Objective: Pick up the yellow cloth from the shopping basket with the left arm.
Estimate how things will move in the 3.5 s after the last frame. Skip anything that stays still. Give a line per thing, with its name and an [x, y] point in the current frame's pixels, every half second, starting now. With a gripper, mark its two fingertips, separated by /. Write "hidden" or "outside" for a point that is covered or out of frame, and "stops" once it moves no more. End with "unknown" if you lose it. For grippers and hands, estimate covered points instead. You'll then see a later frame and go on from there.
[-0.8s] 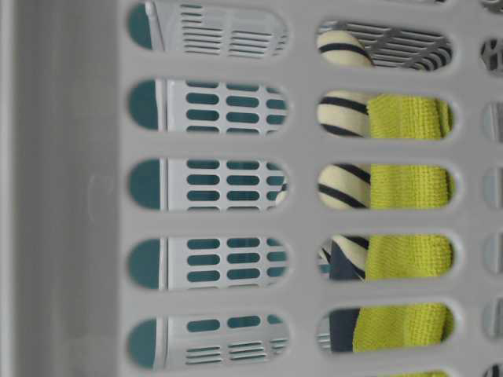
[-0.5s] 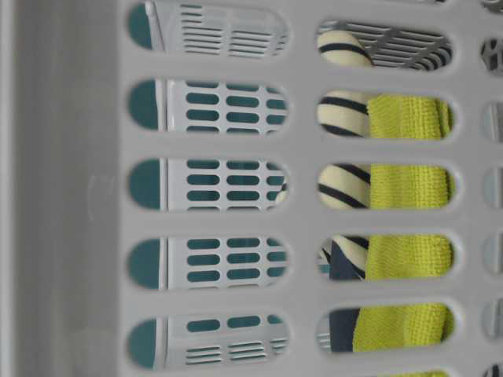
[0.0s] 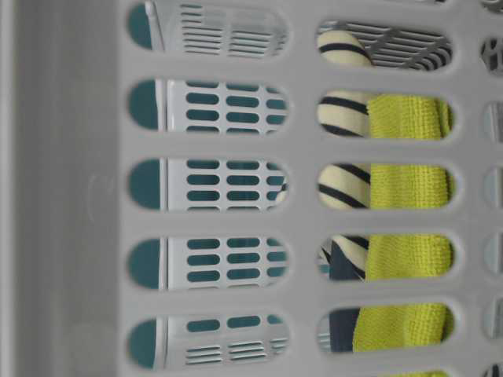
yellow cloth: [409, 237] [409, 237] [411, 237] [413, 235] [272, 228] hidden hidden hidden
robot gripper: outside [219, 243]/[206, 225] [351, 240]/[336, 221] [437, 231]/[427, 215] outside outside outside outside

